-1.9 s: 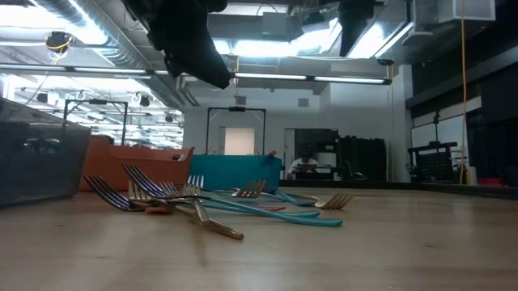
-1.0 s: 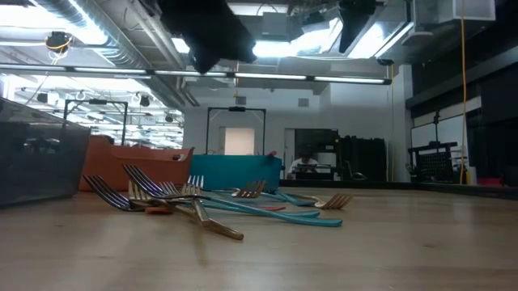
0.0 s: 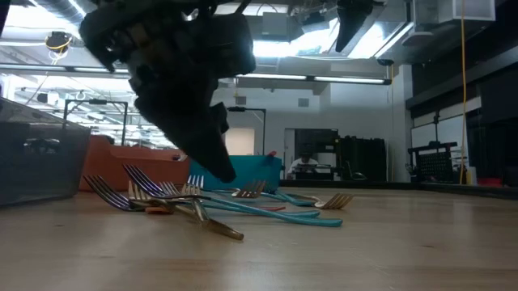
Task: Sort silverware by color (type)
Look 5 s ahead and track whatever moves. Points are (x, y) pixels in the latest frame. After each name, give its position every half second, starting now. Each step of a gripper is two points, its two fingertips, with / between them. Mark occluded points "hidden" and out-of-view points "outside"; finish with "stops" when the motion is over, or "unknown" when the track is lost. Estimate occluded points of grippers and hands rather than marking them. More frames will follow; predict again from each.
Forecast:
teal-handled fork: (227, 204) (227, 204) (220, 203) hidden hidden hidden hidden (129, 107) (132, 123) (133, 139) hidden
gold fork: (197, 205) (197, 205) (174, 205) stops
gold fork: (185, 212) (185, 212) (168, 211) (165, 211) stops
teal-handled fork: (201, 204) (201, 204) (192, 204) stops
orange-handled fork: (168, 200) (168, 200) (159, 200) stops
robot's left gripper: (229, 180)/(226, 176) (230, 182)/(226, 180) (213, 210)/(207, 211) (213, 210)/(212, 210) (227, 189)/(226, 189) (248, 78)/(248, 78) (189, 34)/(189, 34) (140, 87)/(140, 87) (131, 130)/(131, 130) (134, 143)/(134, 143) (133, 147)/(133, 147)
robot's right gripper: (338, 51)/(338, 52) (338, 51)/(338, 52) (337, 51)/(338, 52) (335, 51)/(336, 51) (339, 52)/(339, 52) (364, 25)/(364, 27) (372, 28)/(373, 30) (342, 92)/(343, 96) (330, 88)/(330, 93) stops

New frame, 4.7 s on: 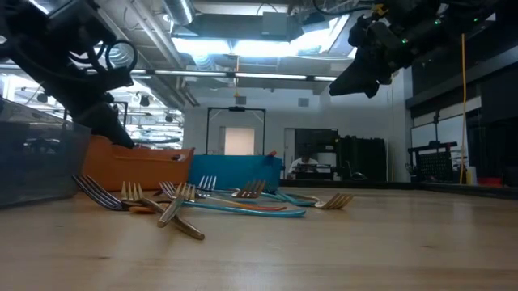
robot's left gripper: (134, 143)/(134, 144) (135, 148)/(135, 149) (143, 149)/(143, 149) (122, 164)/(123, 164) (120, 165)/(121, 165) (129, 159)/(132, 158) (159, 135)/(160, 133) (189, 77)/(189, 72) (207, 23)/(206, 16) (244, 29)/(242, 20) (238, 108)/(230, 107)

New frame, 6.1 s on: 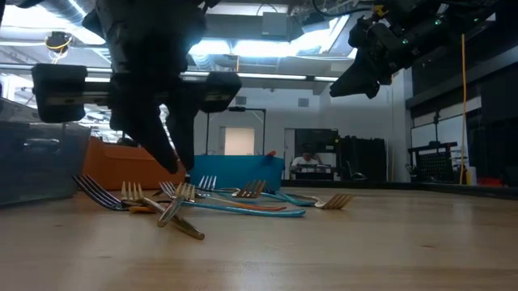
gold fork: (175, 205) (177, 205) (180, 205) (197, 212) (213, 156) (210, 102) (134, 57) (58, 36) (15, 77) (8, 101) hidden
robot's left gripper: (189, 169)/(178, 172) (190, 169)/(179, 172) (188, 199)/(177, 202) (176, 210)/(166, 212) (180, 205)/(178, 206) (211, 101)/(210, 101) (134, 29)/(131, 28) (46, 71)/(43, 70) outside outside (13, 128)/(4, 127)

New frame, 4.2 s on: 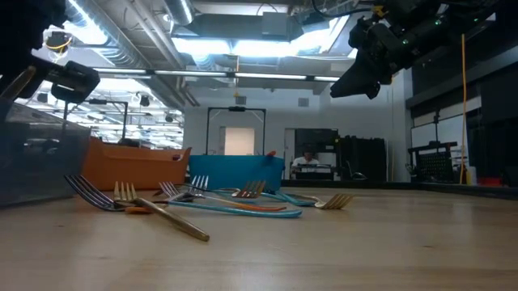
robot's left gripper: outside (1, 126)/outside (13, 132)/(5, 130) (26, 142)/(19, 141) (26, 142)/(19, 141) (47, 97)/(40, 95) (141, 45)/(138, 43) (152, 43)/(151, 41) stops
robot's right gripper: (331, 91)/(331, 95) (331, 91)/(331, 95) (331, 91)/(331, 95) (331, 91)/(331, 95) (331, 91)/(331, 95) (331, 91)/(331, 95) (331, 90)/(331, 95) (330, 72)/(328, 77) (329, 21)/(322, 26) (302, 66)/(293, 67) (300, 128)/(288, 126)

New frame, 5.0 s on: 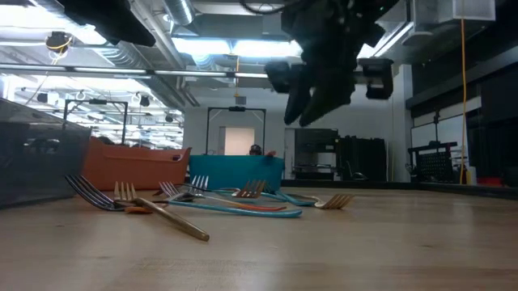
gold fork: (319, 201) (319, 201) (319, 201) (316, 201) (312, 201) (309, 200) (318, 200) (317, 172) (243, 128) (212, 88) (207, 80)
robot's left gripper: (155, 43)/(153, 41) (155, 43)/(153, 41) (155, 43)/(153, 41) (155, 43)/(153, 41) (155, 42)/(154, 40) (155, 42)/(154, 40) (155, 42)/(154, 40) (155, 42)/(154, 40) (150, 43)/(150, 40) (152, 58)/(153, 54) (179, 59)/(181, 57)
robot's right gripper: (300, 124)/(288, 123) (305, 166)/(291, 163) (307, 179)/(293, 175) (311, 194)/(297, 191) (318, 207)/(304, 204) (323, 209)/(323, 209) (333, 208)/(333, 208) (324, 178)/(324, 178) (256, 137)/(256, 137) (211, 87)/(211, 87) (208, 80)/(208, 80)

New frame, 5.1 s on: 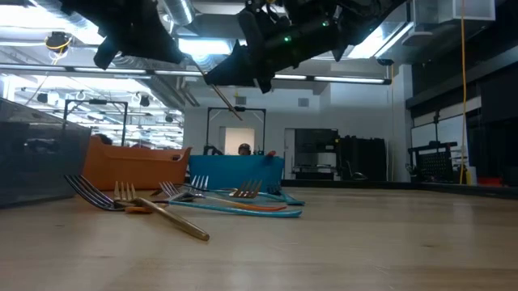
gold fork: (206, 79) (201, 60) (201, 63) (202, 66) (203, 70) (204, 75) (202, 73) (202, 72) (202, 72) hidden hidden
robot's left gripper: (182, 59)/(184, 57) (185, 68)/(187, 66) (188, 75)/(190, 72) (197, 81)/(205, 72) (203, 75)/(209, 67) (200, 74)/(207, 66) (197, 74)/(204, 66) (201, 69)/(205, 65) (203, 69)/(203, 68) (188, 32)/(188, 32) (4, 5)/(7, 4)
robot's right gripper: (209, 80)/(209, 80) (203, 59)/(203, 59) (203, 59)/(203, 59) (203, 58)/(203, 58) (205, 67)/(205, 67) (210, 84)/(210, 84) (208, 79)/(208, 79) (208, 79)/(208, 79) (207, 77)/(209, 80) (230, 80)/(233, 85) (245, 74)/(247, 79)

